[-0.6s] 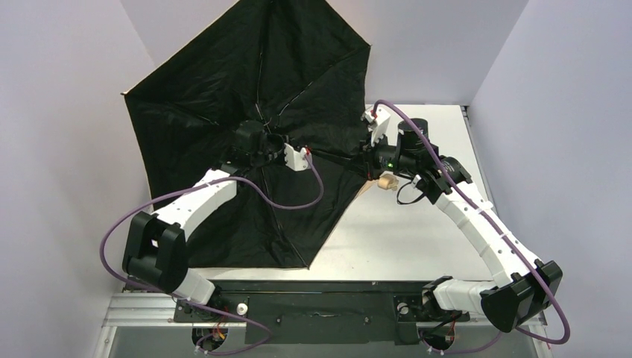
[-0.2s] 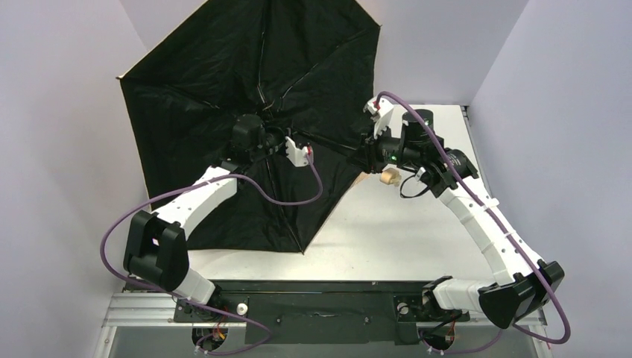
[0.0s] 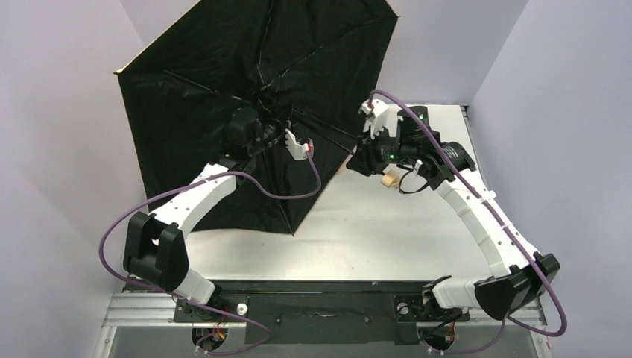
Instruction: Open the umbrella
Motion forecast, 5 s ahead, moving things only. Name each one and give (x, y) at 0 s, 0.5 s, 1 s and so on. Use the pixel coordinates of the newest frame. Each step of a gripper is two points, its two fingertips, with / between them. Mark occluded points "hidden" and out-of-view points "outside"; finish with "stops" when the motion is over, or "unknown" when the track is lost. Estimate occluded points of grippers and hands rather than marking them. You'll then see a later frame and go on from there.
beige umbrella with black lining: (255, 110) (265, 95) (275, 81) (288, 72) (296, 69) (301, 68) (308, 68) (314, 68) (309, 69) (305, 74) (310, 75)
robot's left gripper: (292, 104)/(292, 105) (295, 80)/(294, 80) (300, 73)/(299, 74) (294, 60)/(294, 61) (302, 56)/(302, 57) (304, 59)/(304, 60) (309, 56)/(309, 57) (315, 56)/(315, 57) (311, 46)/(311, 47) (308, 58)/(308, 59) (312, 65)/(312, 65)
robot's right gripper: (347, 165)/(350, 163) (353, 185)/(353, 184) (356, 182)/(356, 182) (357, 177)/(357, 177) (361, 173)/(361, 173) (362, 175)/(362, 175) (364, 174)/(364, 174) (367, 174)/(367, 174) (365, 169)/(365, 168) (356, 194)/(363, 185) (346, 182)/(349, 180)

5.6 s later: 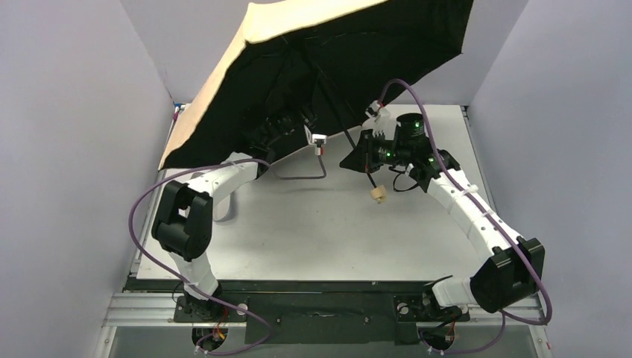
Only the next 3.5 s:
beige umbrella with black lining: (314, 75) (365, 68) (384, 86) (365, 132) (354, 156) stops
robot's left gripper: (318, 72)/(317, 81) (307, 107)/(310, 124) (283, 144)/(290, 171) (270, 168)/(277, 197) (267, 175)/(274, 205) (257, 195)/(260, 225) (227, 208)/(240, 235) (185, 215)/(211, 232)
robot's right gripper: (341, 165)/(341, 165) (350, 160)/(350, 160) (356, 172)/(356, 172) (352, 181)/(354, 181) (348, 185)/(354, 183) (358, 211)/(372, 198) (389, 216)/(407, 199) (422, 219)/(445, 207)

